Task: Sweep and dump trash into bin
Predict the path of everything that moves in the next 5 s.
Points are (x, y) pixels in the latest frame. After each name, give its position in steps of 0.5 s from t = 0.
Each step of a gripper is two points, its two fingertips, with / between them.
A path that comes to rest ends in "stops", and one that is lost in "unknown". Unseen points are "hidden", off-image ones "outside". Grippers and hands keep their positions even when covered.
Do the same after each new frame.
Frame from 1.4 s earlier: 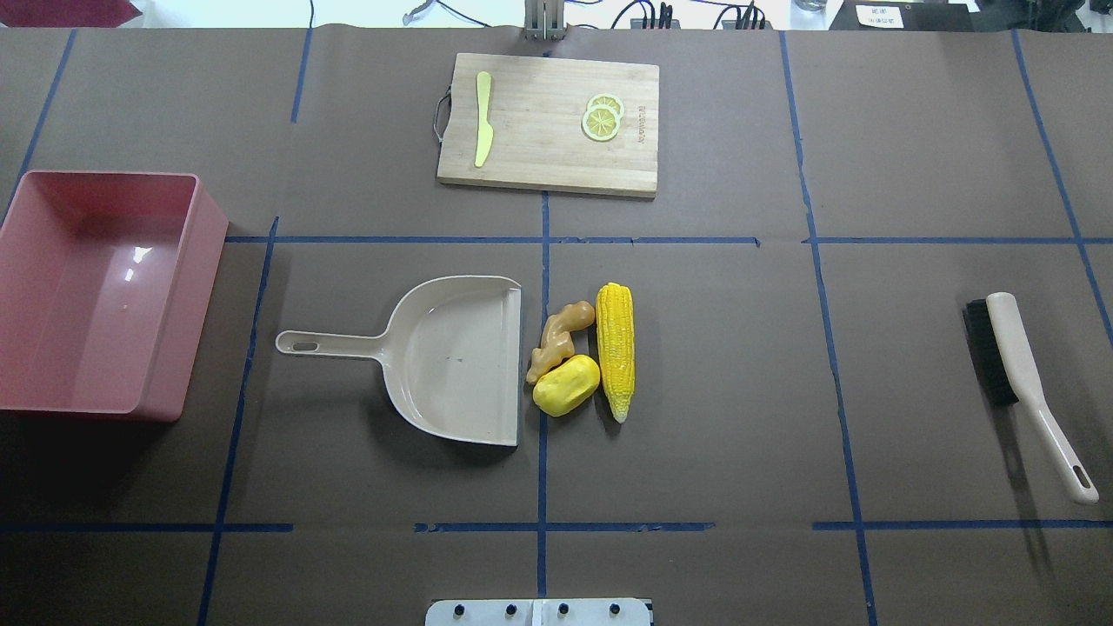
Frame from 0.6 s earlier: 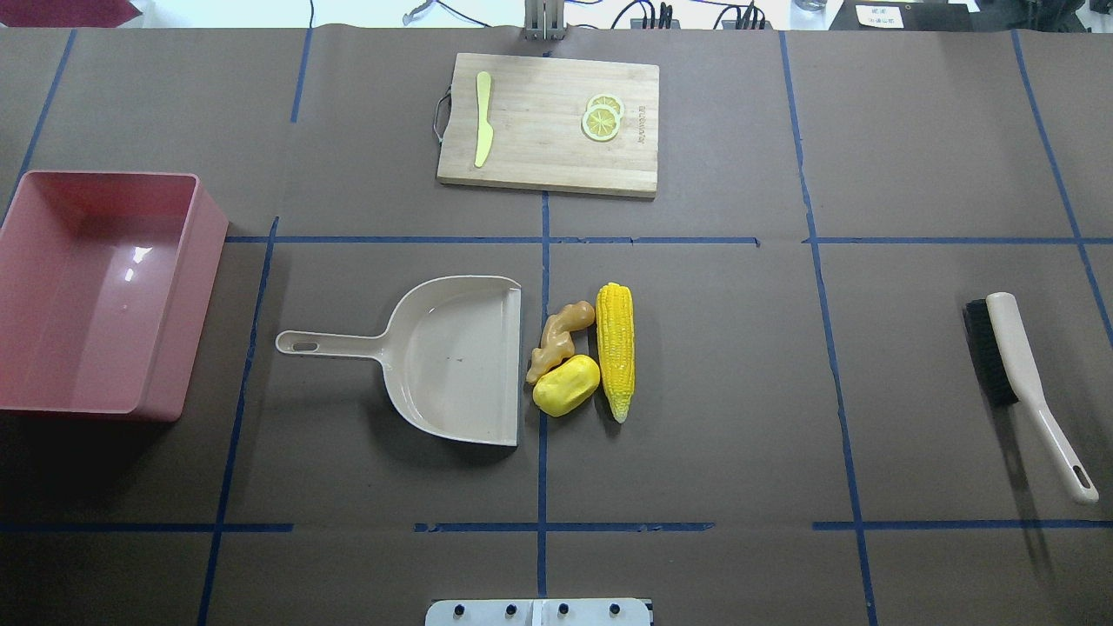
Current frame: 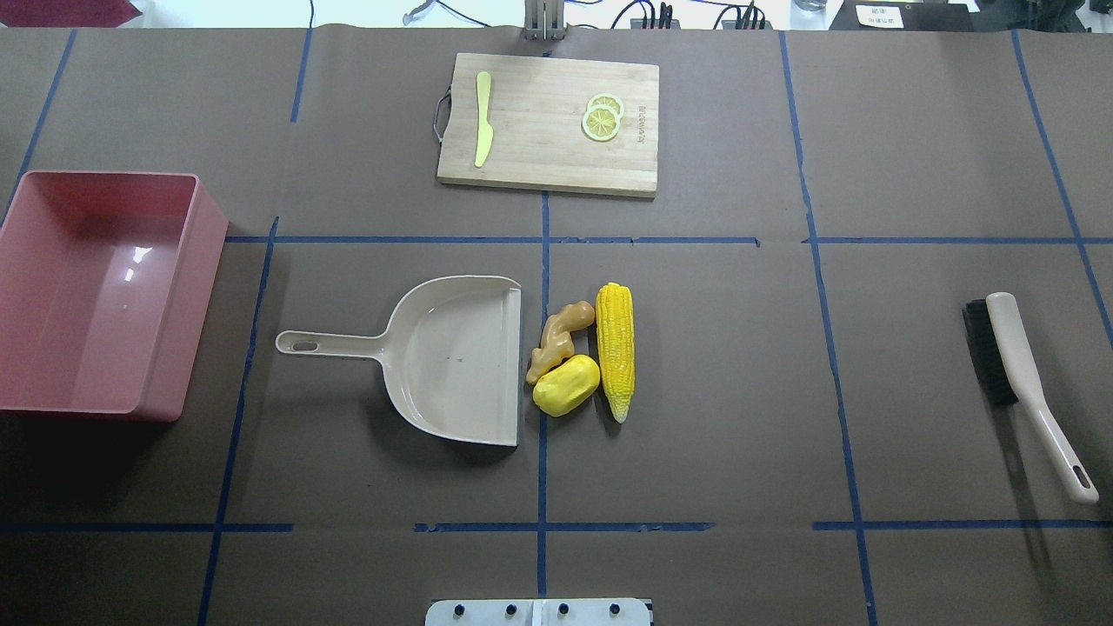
beige brush with black bristles: (1023, 381) (1023, 381) (1023, 381) (1023, 381) (1023, 381) (1023, 381) (1023, 381) (988, 371) (892, 339) (808, 311) (752, 328)
robot's left gripper: outside outside outside outside (34, 260)/(83, 293) (200, 253)/(238, 306) (293, 287)/(317, 348) (314, 290)/(319, 355) (326, 306)/(328, 369) (332, 320)/(332, 378) (331, 336)/(329, 366)
robot's right gripper: outside (1092, 337)/outside (1030, 384)/(1093, 393) (1012, 416)/(1079, 424) (998, 436)/(1065, 440) (1000, 447)/(1066, 450) (1001, 452)/(1052, 454) (999, 452)/(1020, 452) (903, 417)/(920, 416) (812, 386)/(829, 384) (759, 404)/(777, 402)

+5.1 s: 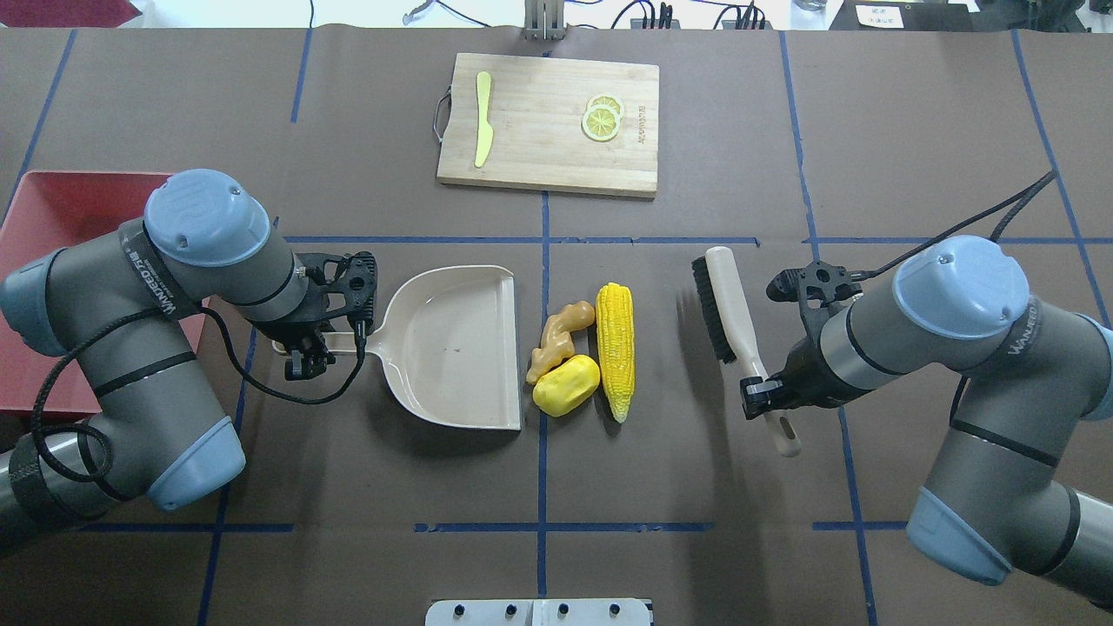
beige dustpan: (433, 346) (436, 342) (440, 338) (443, 334) (442, 327) (445, 326) (460, 341) (483, 350) (509, 346) (532, 341) (534, 326)
beige brush with black bristles: (737, 336) (720, 355) (702, 375) (685, 395) (681, 400) (678, 402) (666, 399) (648, 394) (625, 388) (606, 380) (644, 353)
yellow corn cob: (616, 349) (616, 349) (616, 349) (616, 349) (616, 349) (616, 349) (616, 349) (610, 347) (588, 339) (569, 331) (574, 316)
tan ginger root: (558, 339) (559, 338) (561, 337) (562, 336) (562, 336) (562, 336) (564, 336) (562, 334) (546, 329) (532, 324) (534, 313)
yellow potato: (565, 384) (566, 385) (566, 385) (567, 386) (567, 386) (567, 386) (570, 387) (569, 387) (552, 386) (538, 383) (541, 373)
robot's left gripper: (329, 339)/(328, 361) (331, 334)/(330, 357) (340, 334)/(339, 356) (338, 325)/(338, 348) (334, 313)/(334, 336) (336, 312)/(336, 336) (348, 331)/(347, 354) (377, 345)/(378, 369) (420, 345)/(422, 368) (433, 347)/(436, 370) (438, 348)/(442, 370)
robot's right gripper: (744, 411)/(762, 408) (710, 430)/(729, 427) (687, 455)/(706, 453) (681, 473)/(701, 472) (676, 482)/(696, 481) (674, 480)/(694, 478) (661, 475)/(681, 474) (639, 470)/(659, 469) (607, 464)/(627, 462) (599, 461)/(620, 459) (627, 440)/(648, 439)

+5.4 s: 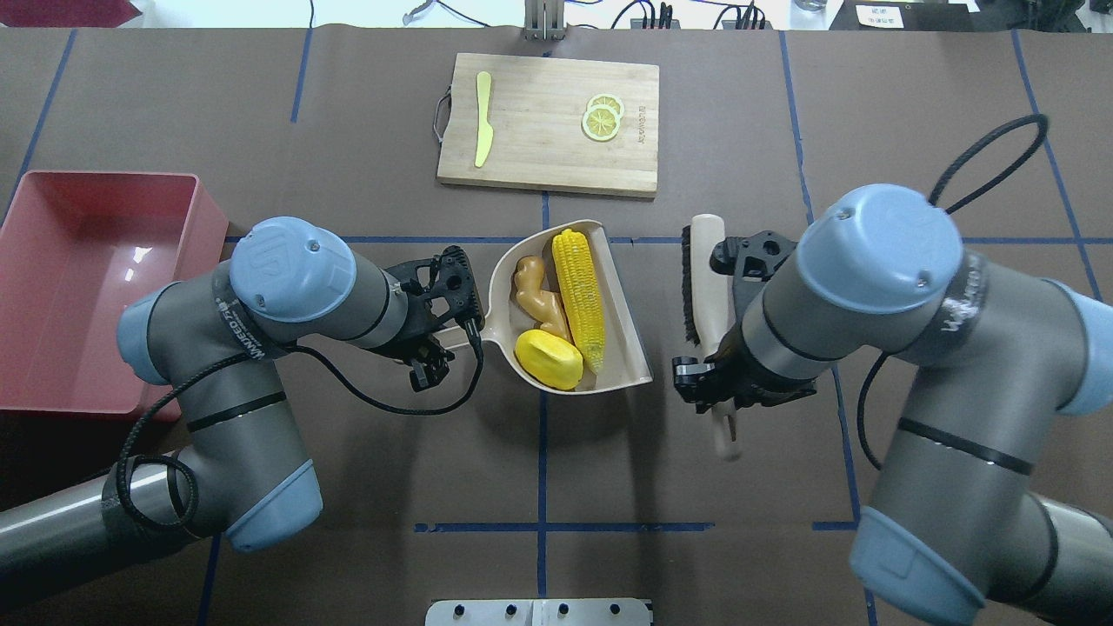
beige dustpan: (546, 313) (371, 250) (196, 187) (77, 168) (14, 194) (7, 177) (9, 182) (102, 219) (209, 261) (315, 302) (378, 331)
beige brush with black bristles: (708, 320) (817, 289) (927, 257) (990, 242) (1006, 243) stops
yellow corn cob: (581, 297) (411, 238) (242, 179) (113, 166) (26, 199) (138, 314) (156, 315) stops
tan ginger root: (539, 297) (366, 242) (192, 186) (104, 158) hidden (54, 245) (149, 258) hidden hidden hidden hidden
yellow potato: (548, 358) (380, 300) (212, 242) (127, 212) hidden (31, 289) (100, 278) (110, 277) (112, 277) (114, 277) hidden
robot's left gripper: (440, 335)/(446, 357) (346, 282)/(355, 305) (126, 224)/(138, 245) outside outside outside outside outside outside (192, 265)/(186, 291) (287, 320)/(282, 344)
robot's right gripper: (692, 408)/(715, 409) (810, 365)/(833, 366) (946, 334)/(970, 333) (998, 333)/(1021, 331) (1011, 333)/(1034, 331) stops

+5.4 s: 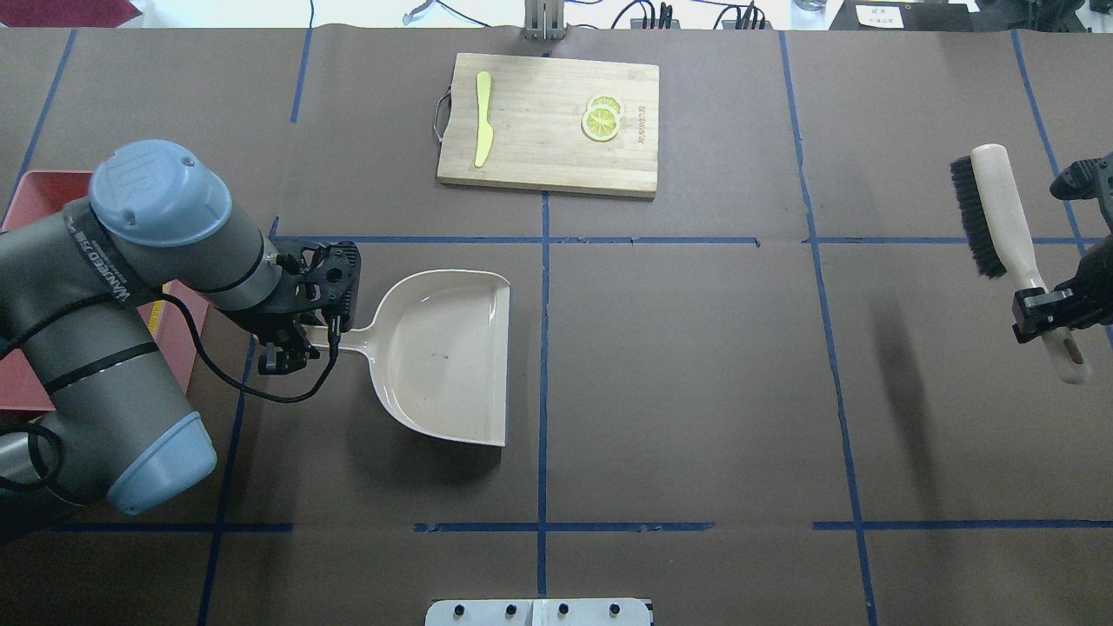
beige brush with black bristles: (1009, 243) (998, 242) (995, 242) (991, 238) (1015, 260) (1037, 301) (1046, 330) (1041, 350) (1035, 371) stops
robot's left gripper: (325, 334)/(322, 357) (336, 341)/(333, 365) (341, 328)/(337, 353) (344, 287)/(335, 357) (281, 246)/(294, 317) (137, 218)/(179, 275) (69, 217)/(124, 258) (65, 218)/(121, 257) (69, 217)/(124, 256) (70, 217)/(125, 255) (18, 197)/(80, 232)
robot's right gripper: (1013, 337)/(1036, 334) (1002, 332)/(1025, 330) (1001, 331)/(1023, 329) (998, 329)/(1020, 327) (1016, 345)/(1038, 343) (1042, 386)/(1062, 384) (1046, 418)/(1064, 417) (1046, 436)/(1063, 435) (1041, 450)/(1058, 449) (1032, 450)/(1073, 446) (1056, 394)/outside

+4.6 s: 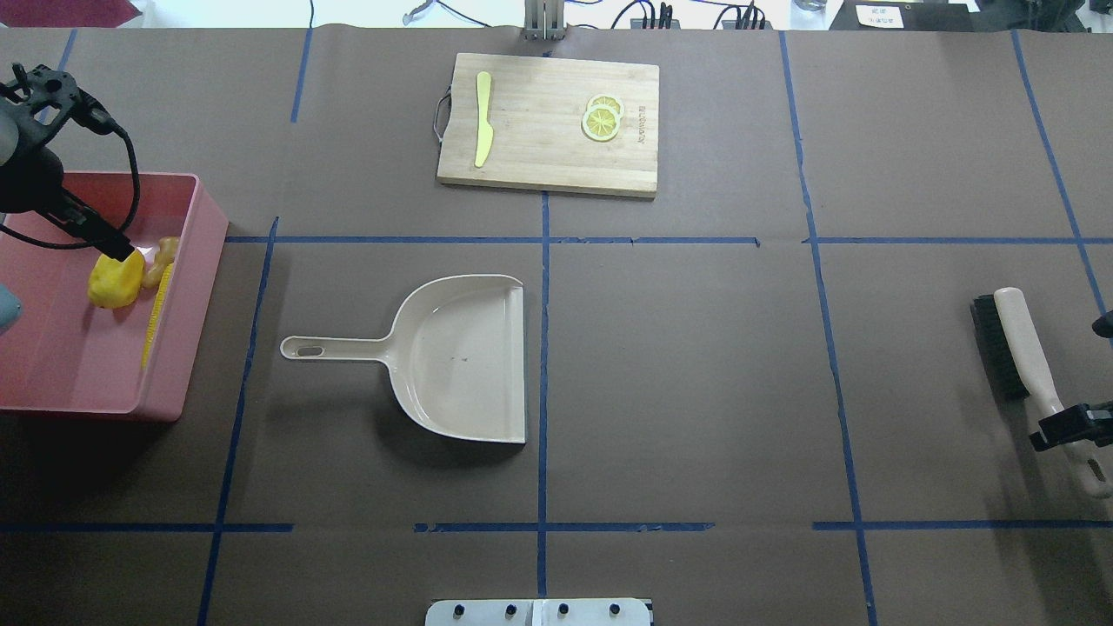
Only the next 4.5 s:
robot's left gripper: (70, 217)/(125, 255) outside/(59, 226) outside outside outside outside outside outside outside outside
robot's right gripper: (1030, 446)/(1078, 442) (1068, 385)/outside outside outside outside outside outside outside outside outside

